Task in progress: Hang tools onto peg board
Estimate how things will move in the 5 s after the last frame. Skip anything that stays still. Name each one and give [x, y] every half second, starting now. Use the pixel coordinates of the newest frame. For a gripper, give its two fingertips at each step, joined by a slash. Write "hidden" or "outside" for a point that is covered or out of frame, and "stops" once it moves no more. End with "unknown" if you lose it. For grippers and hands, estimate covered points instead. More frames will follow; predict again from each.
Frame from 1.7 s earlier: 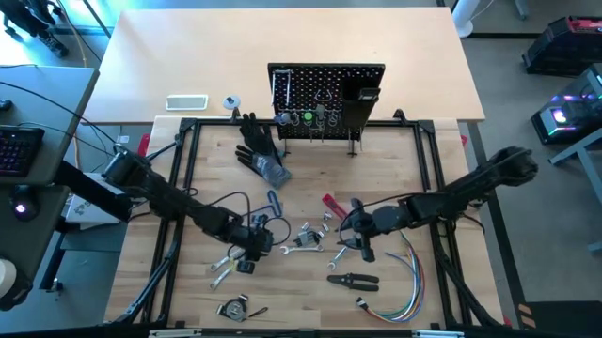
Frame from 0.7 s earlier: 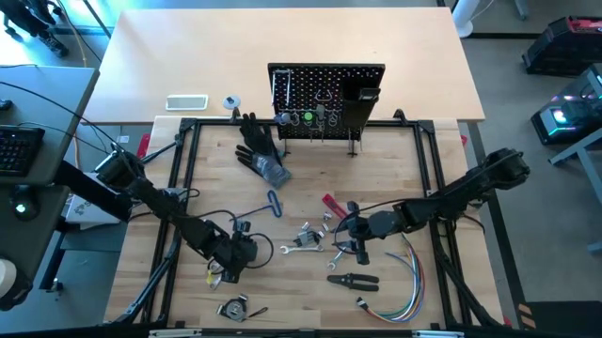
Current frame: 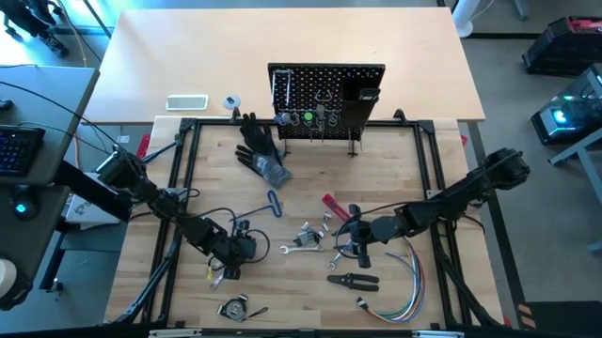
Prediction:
robot's left gripper: [253, 252]/[253, 255] [262, 248]/[262, 251] [289, 215]/[288, 218] [314, 125]/[314, 129] [339, 84]/[340, 88] [348, 86]/[348, 90] [348, 86]/[348, 92] [348, 84]/[350, 95] [346, 88]/[348, 99] [333, 103]/[333, 115] [309, 128]/[309, 141]
robot's right gripper: [333, 247]/[331, 236] [333, 247]/[331, 236] [334, 248]/[332, 237] [334, 246]/[333, 235] [333, 245]/[333, 234] [333, 244]/[333, 232] [332, 243]/[332, 232] [332, 243]/[332, 232] [333, 243]/[333, 232] [332, 228]/[334, 218] [326, 199]/[332, 191]

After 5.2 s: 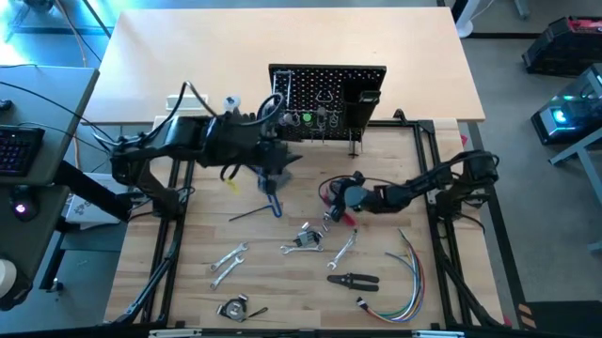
robot's left gripper: [301, 140]/[300, 153] [297, 158]/[295, 171] [293, 160]/[291, 173] [283, 164]/[281, 176] [281, 172]/[279, 185] [281, 173]/[279, 186] [280, 173]/[278, 186] [276, 171]/[275, 184] [277, 170]/[276, 182] [285, 188]/[282, 200] [299, 214]/[296, 224]
robot's right gripper: [325, 195]/[330, 187] [320, 195]/[324, 187] [320, 191]/[320, 190] [321, 193]/[321, 193] [317, 190]/[321, 181] [313, 192]/[317, 183] [311, 191]/[312, 189] [313, 195]/[314, 193] [338, 163]/[338, 159] [364, 90]/[366, 86] [357, 69]/[358, 66]

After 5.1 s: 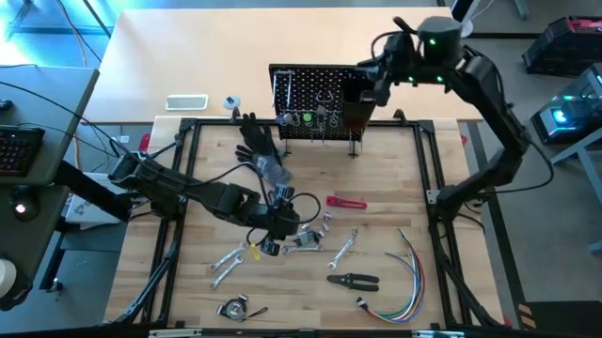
robot's left gripper: [299, 215]/[296, 226] [299, 219]/[297, 229] [298, 220]/[296, 230] [296, 222]/[295, 232] [301, 217]/[298, 225] [305, 218]/[300, 226] [309, 218]/[303, 225] [309, 219]/[302, 228] [308, 226]/[303, 232] [303, 224]/[299, 228] [312, 201]/[308, 206]
robot's right gripper: [355, 70]/[357, 67] [358, 77]/[360, 74] [358, 81]/[360, 75] [380, 73]/[385, 62] [391, 105]/[394, 93] [380, 142]/[379, 129] [367, 153]/[367, 140] [361, 158]/[361, 144] [351, 176]/[350, 163] [351, 187]/[350, 174] [356, 205]/[355, 192]

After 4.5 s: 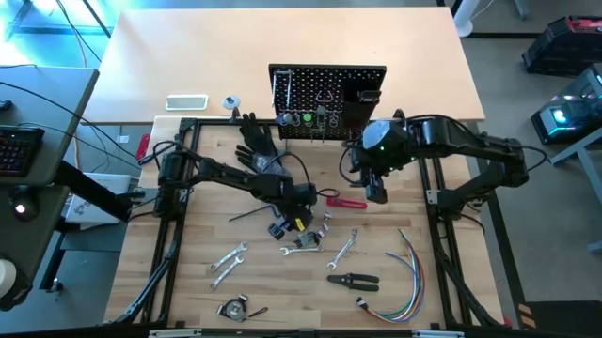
robot's left gripper: [303, 224]/[299, 228] [312, 201]/[308, 206] [319, 136]/[319, 144] [335, 100]/[336, 108] [350, 88]/[352, 96] [349, 87]/[351, 96] [350, 86]/[352, 96] [349, 84]/[352, 93] [349, 83]/[352, 96] [347, 85]/[350, 99] [325, 92]/[329, 107]
robot's right gripper: [351, 187]/[350, 174] [356, 205]/[355, 192] [348, 233]/[348, 221] [332, 235]/[333, 224] stops

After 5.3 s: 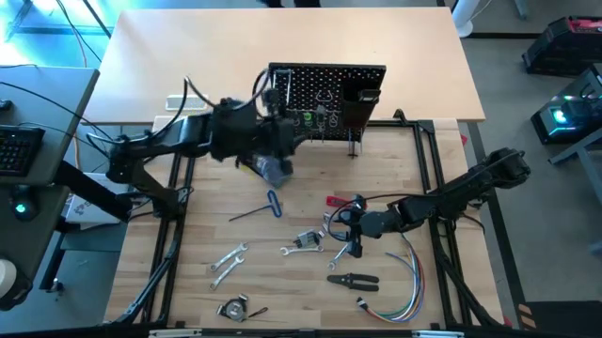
robot's left gripper: [309, 118]/[312, 133] [291, 173]/[290, 187] [281, 209]/[279, 221] [281, 217]/[280, 229] [282, 222]/[282, 233] [283, 233]/[282, 244] [284, 230]/[284, 241] [285, 227]/[285, 237] [286, 226]/[286, 236] [287, 226]/[287, 237] [298, 228]/[297, 238]
robot's right gripper: [332, 233]/[333, 222] [326, 247]/[325, 235] [316, 244]/[316, 232] [310, 237]/[310, 226] [304, 241]/[303, 227] [303, 246]/[301, 233] [301, 243]/[301, 234] [303, 239]/[302, 230] [304, 232]/[304, 224] [309, 235]/[308, 226] [314, 238]/[313, 224]

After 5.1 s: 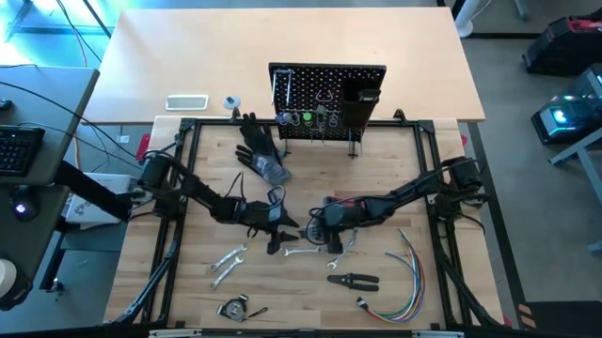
gray socket holder: [315, 233] [313, 232] hidden hidden hidden hidden hidden hidden [368, 109] [368, 67] [362, 52]
small silver socket: hidden [319, 198] [309, 191] [303, 185] [300, 182] [298, 179] [299, 180] [301, 182] [303, 184] [306, 187] [310, 191]
robot's left gripper: [299, 228]/[299, 239] [305, 228]/[305, 242] [306, 230]/[305, 241] [307, 232]/[306, 239] [316, 235]/[315, 239] [316, 235]/[315, 236] [302, 225]/[301, 226] [291, 216]/[291, 217] [291, 219]/[291, 221] [291, 223]/[291, 224] [290, 224]/[290, 225]
robot's right gripper: [315, 239]/[314, 225] [314, 238]/[314, 224] [312, 233]/[312, 224] [312, 235]/[312, 227] [313, 241]/[312, 230] [312, 234]/[312, 232] [314, 227]/[314, 226] [318, 201]/[318, 199] [329, 145]/[330, 143] [361, 53]/[362, 50] [349, 46]/[350, 44]

